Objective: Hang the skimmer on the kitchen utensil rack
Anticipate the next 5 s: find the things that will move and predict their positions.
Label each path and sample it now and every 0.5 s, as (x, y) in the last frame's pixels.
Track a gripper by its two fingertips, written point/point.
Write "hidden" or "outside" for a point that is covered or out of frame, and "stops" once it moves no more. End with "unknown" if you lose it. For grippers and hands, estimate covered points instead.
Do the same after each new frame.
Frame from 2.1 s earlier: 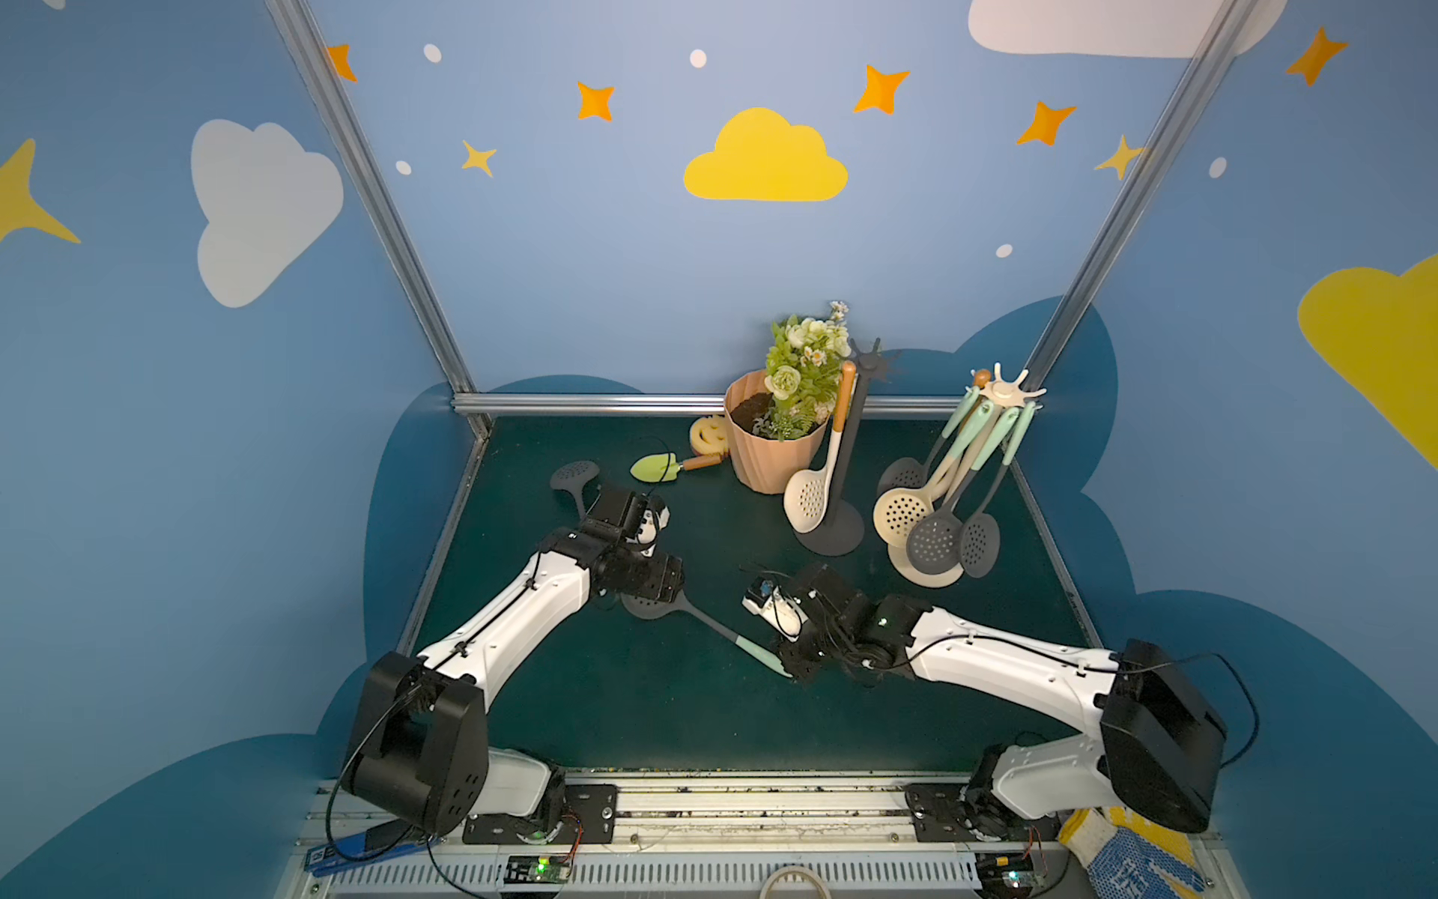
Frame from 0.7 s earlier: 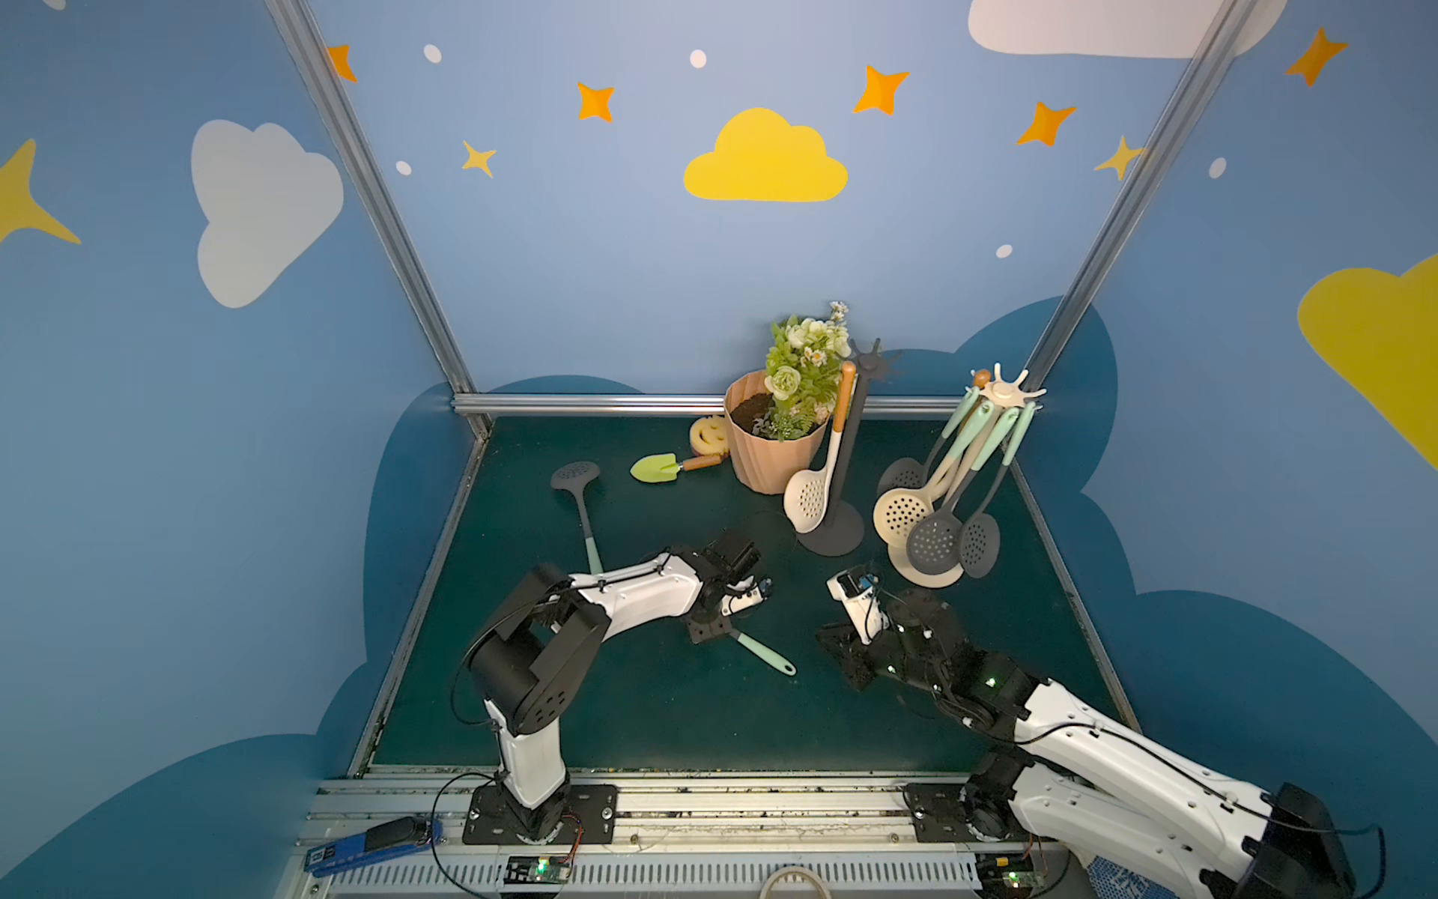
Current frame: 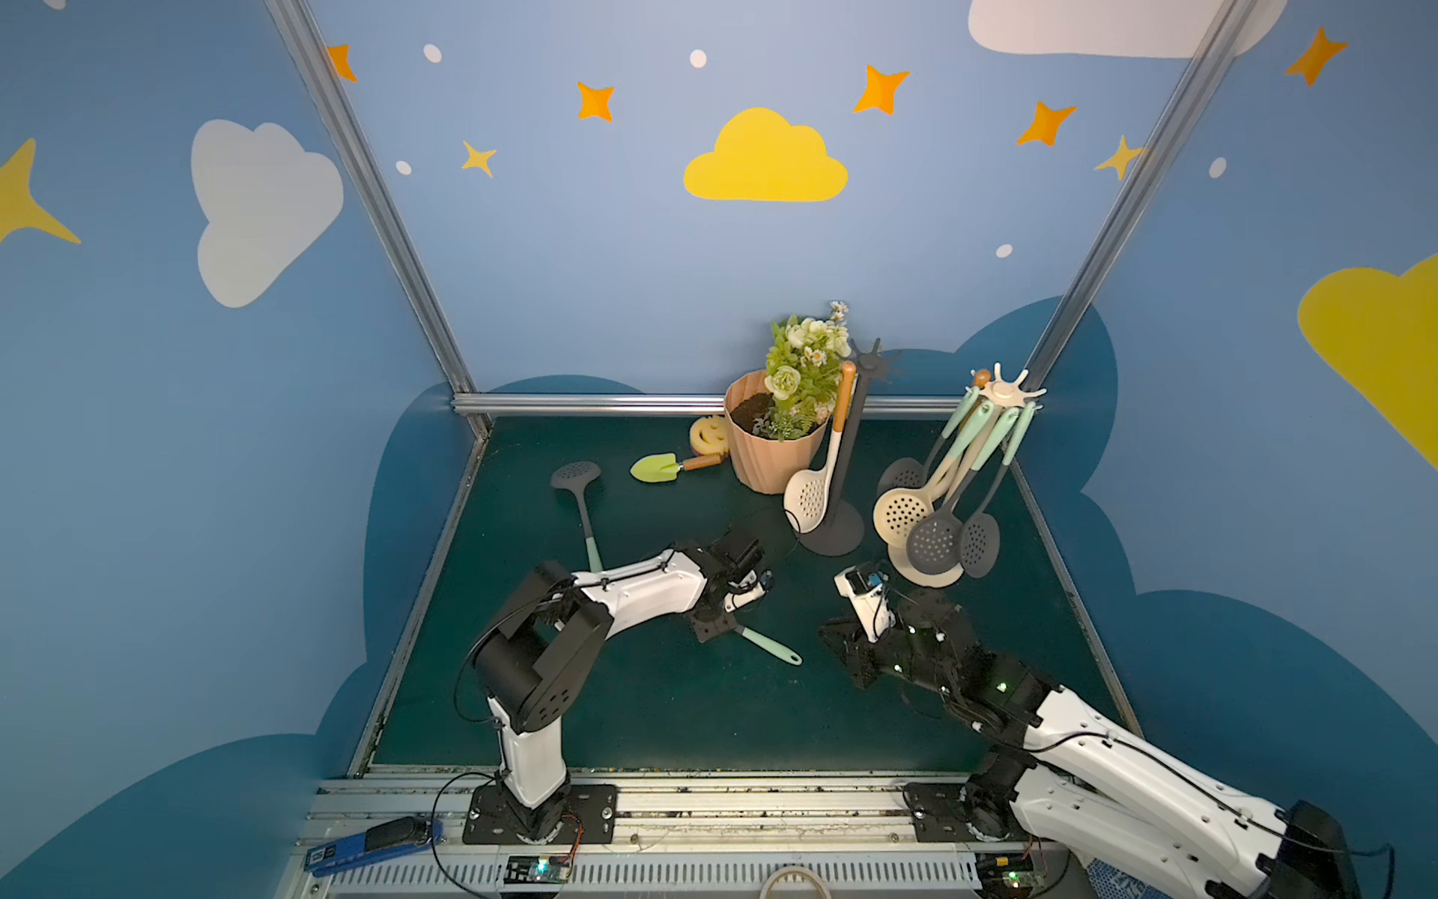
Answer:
gray skimmer with mint handle: (708, 620) (709, 619) (715, 617) (714, 627) (713, 634) (718, 634) (723, 634) (739, 622) (751, 607) (762, 604) (797, 599)
left gripper: (719, 634)/(733, 623) (724, 632)/(734, 619) (726, 629)/(733, 615) (730, 632)/(731, 619) (735, 632)/(732, 619) (739, 626)/(735, 614) (743, 619)/(739, 608) (756, 614)/(748, 604) (767, 604)/(758, 595) (778, 600)/(768, 590) (789, 592)/(788, 571)
right gripper: (849, 676)/(818, 632) (854, 675)/(823, 630) (859, 673)/(827, 628) (860, 669)/(828, 624) (857, 662)/(826, 617) (852, 653)/(826, 608) (846, 645)/(825, 600) (821, 623)/(807, 580) (790, 603)/(784, 568) (786, 583)/(783, 556) (806, 555)/(802, 537)

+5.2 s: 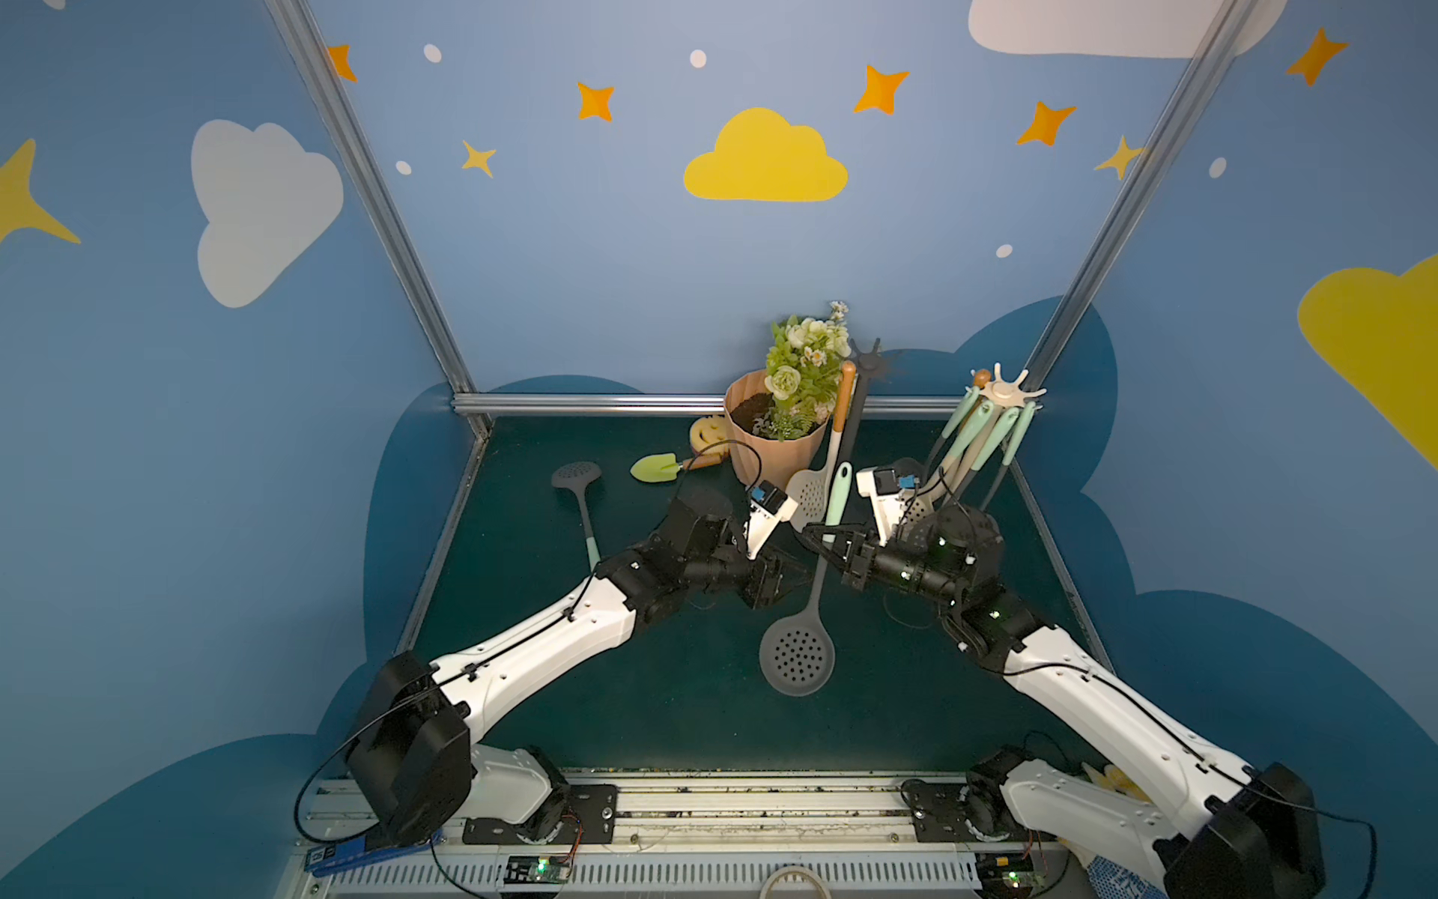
gray skimmer with mint handle: (809, 598) (828, 562) (830, 528) (834, 515) (834, 509) (830, 503) (831, 495) (844, 473) stops
left gripper: (793, 589)/(795, 564) (834, 571)/(833, 550) (837, 538)/(834, 525) (837, 521)/(834, 512) (838, 515)/(834, 506) (834, 511)/(829, 502) (834, 508)/(829, 499) (794, 487)/(796, 472) (642, 494)/(636, 468) (600, 509)/(591, 484) (601, 505)/(595, 489)
right gripper: (813, 546)/(809, 530) (831, 509)/(827, 490) (846, 506)/(844, 479) (858, 533)/(859, 500) (861, 535)/(865, 503) (863, 535)/(865, 503) (863, 535)/(865, 503) (861, 558)/(861, 531) (821, 589)/(840, 560) (812, 587)/(834, 560) (803, 584)/(824, 564)

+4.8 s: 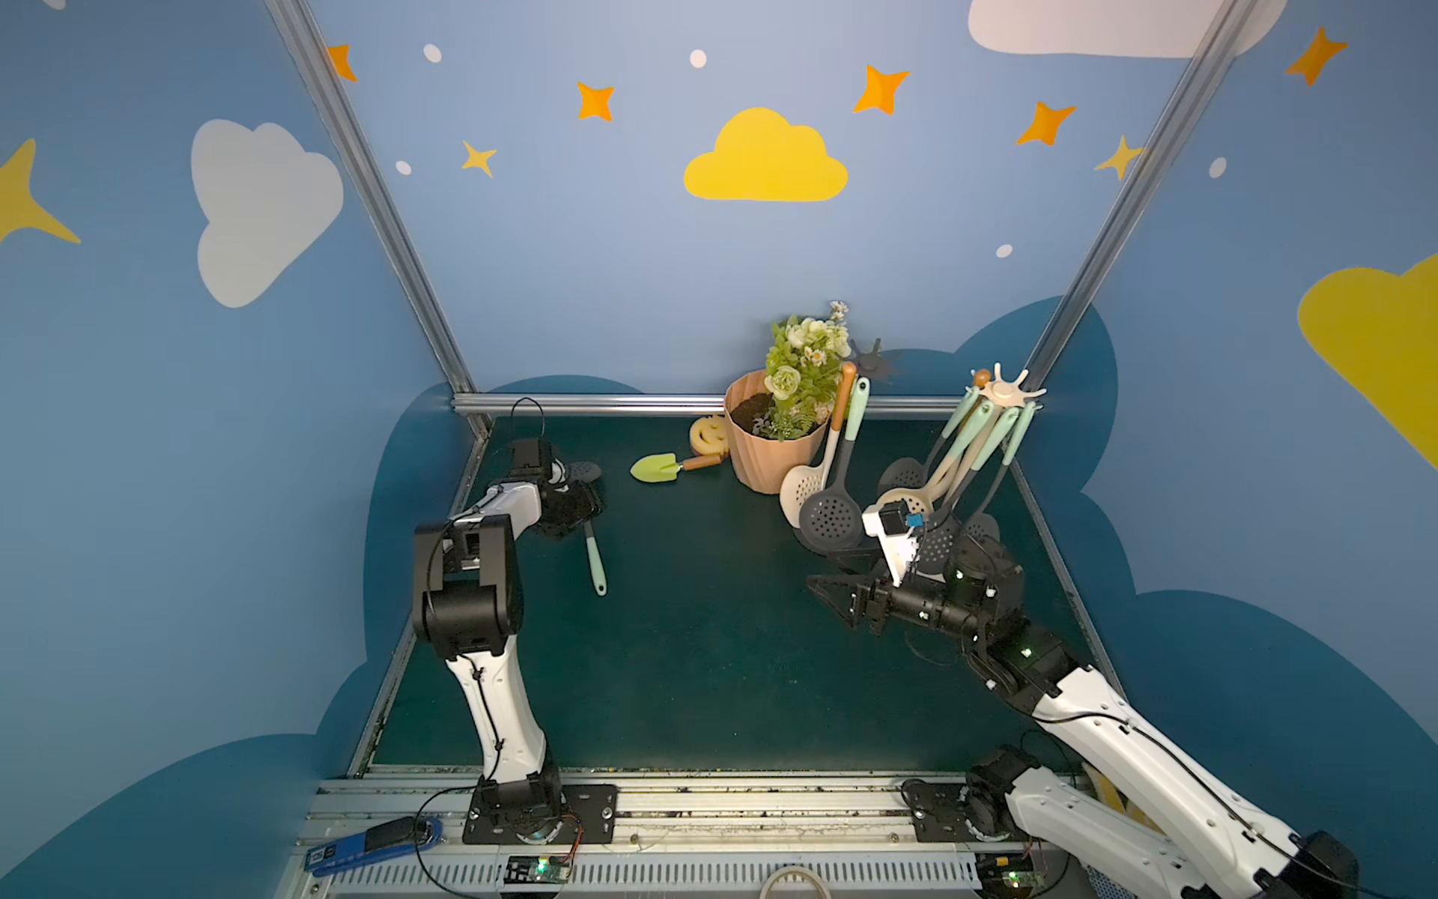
gray skimmer with mint handle: (586, 515) (595, 512) (617, 499) (640, 507) (667, 533) (685, 549) (692, 553) (699, 548) (702, 542) (705, 539) (735, 542)
left gripper: (600, 510)/(593, 490) (602, 499)/(598, 488) (616, 491)/(612, 482) (638, 496)/(633, 487) (666, 517)/(661, 506) (683, 529)/(678, 518) (687, 528)/(683, 517) (690, 519)/(686, 510) (693, 513)/(688, 504) (693, 512)/(688, 503) (693, 529)/(701, 508)
right gripper: (807, 584)/(829, 560) (800, 584)/(818, 569) (800, 584)/(818, 569) (776, 606)/(794, 571) (755, 629)/(768, 580) (735, 639)/(748, 581) (715, 629)/(732, 580) (696, 606)/(710, 579) (692, 601)/(709, 568) (704, 570)/(715, 551) (740, 556)/(747, 544)

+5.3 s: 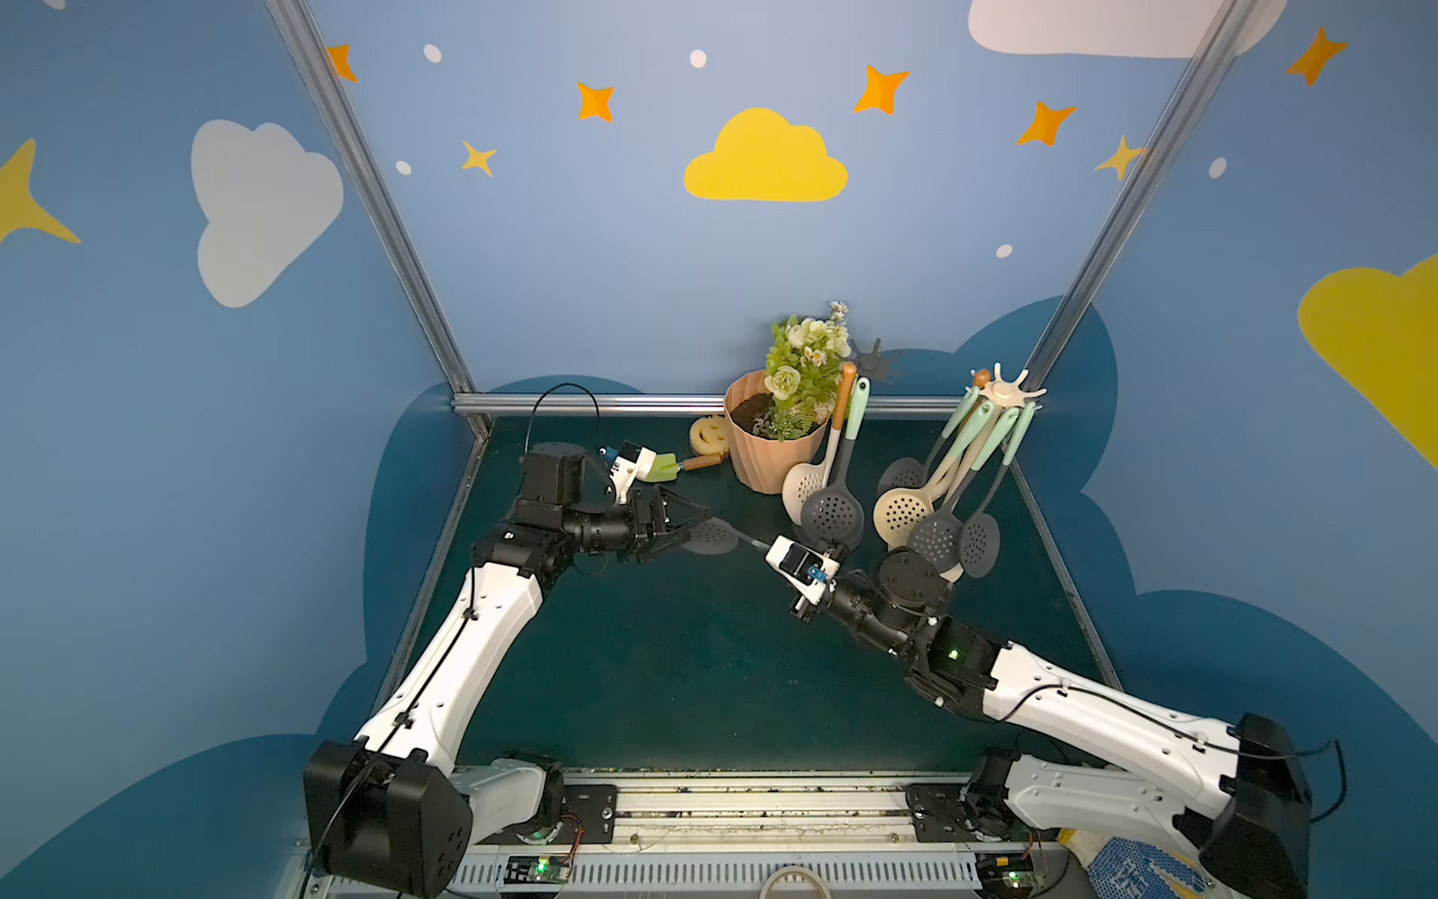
gray skimmer with mint handle: (753, 544) (786, 565) (793, 583) (787, 584) (803, 563) (834, 532) (865, 501) (881, 496) stops
left gripper: (694, 539)/(710, 510) (730, 594)/(740, 576) (773, 596)/(773, 580) (794, 583)/(786, 572) (817, 559)/(807, 550) (845, 529)/(837, 519) (873, 498)/(868, 487) (888, 492)/(883, 481) stops
right gripper: (759, 553)/(766, 542) (795, 564)/(796, 551) (809, 570)/(813, 556) (810, 557)/(814, 539) (828, 562)/(832, 541) (860, 581)/(863, 557) (892, 601)/(895, 574) stops

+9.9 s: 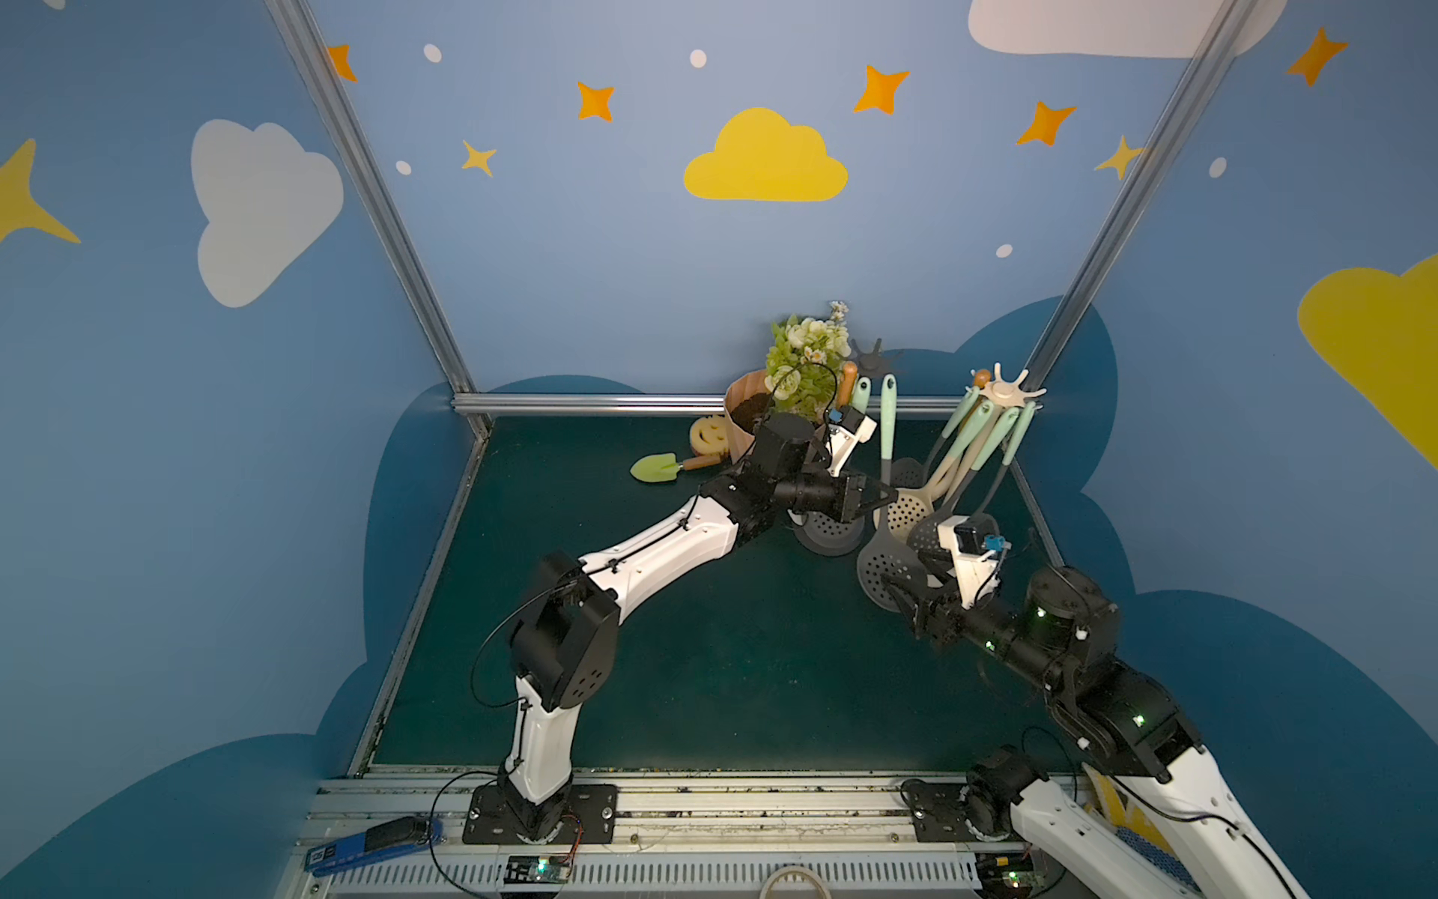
gray skimmer with mint handle: (888, 506) (882, 500) (871, 485) stops
left gripper: (896, 499)/(894, 488) (896, 502)/(890, 485) (891, 508)/(879, 488) (796, 522)/(798, 496) (677, 539)/(677, 505) (604, 562)/(593, 530) (597, 566)/(586, 534) (589, 569)/(578, 538) (586, 564)/(576, 533) (596, 564)/(588, 533) (602, 564)/(595, 533)
right gripper: (885, 598)/(892, 571) (885, 598)/(893, 572) (887, 599)/(896, 573) (905, 599)/(910, 568) (925, 600)/(931, 565) (935, 600)/(948, 566) (929, 600)/(941, 567) (923, 600)/(933, 568) (917, 595)/(925, 564) (913, 588)/(917, 557) (910, 584)/(912, 553)

